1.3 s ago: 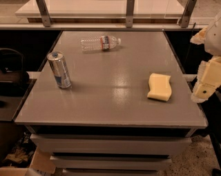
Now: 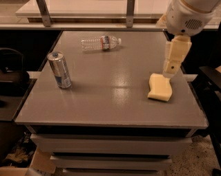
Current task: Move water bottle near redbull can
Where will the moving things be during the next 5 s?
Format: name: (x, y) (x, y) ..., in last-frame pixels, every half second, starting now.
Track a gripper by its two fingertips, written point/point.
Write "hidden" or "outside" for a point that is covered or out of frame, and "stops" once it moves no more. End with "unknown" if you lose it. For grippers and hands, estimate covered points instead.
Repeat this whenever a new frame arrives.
robot gripper: (168, 76)/(159, 25) (147, 63)/(141, 20) (127, 51)/(123, 15) (113, 50)/(111, 16) (105, 51)/(104, 19) (100, 53)/(100, 23) (100, 55)/(100, 26) (101, 57)/(100, 29) (101, 57)/(101, 33) (101, 53)/(101, 39) (102, 51)/(103, 40)

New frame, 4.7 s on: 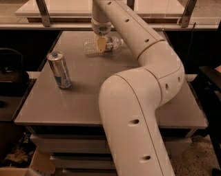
clear plastic water bottle: (103, 45) (103, 44) (101, 42) (99, 47) (98, 52) (93, 60) (88, 65) (87, 65) (88, 64) (88, 65) (88, 67)
robot gripper: (101, 52)/(101, 41) (102, 50)/(102, 39) (100, 48)/(100, 37) (97, 53)/(97, 42) (93, 59)/(93, 47) (88, 66)/(89, 55) (83, 71)/(84, 59) (82, 71)/(83, 60) (83, 71)/(83, 59) (83, 73)/(84, 56) (83, 78)/(84, 50)

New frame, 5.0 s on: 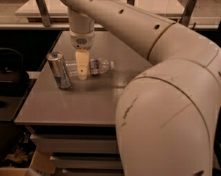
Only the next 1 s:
robot gripper: (83, 78)/(84, 50) (87, 74)/(87, 42) (96, 66)/(95, 33)

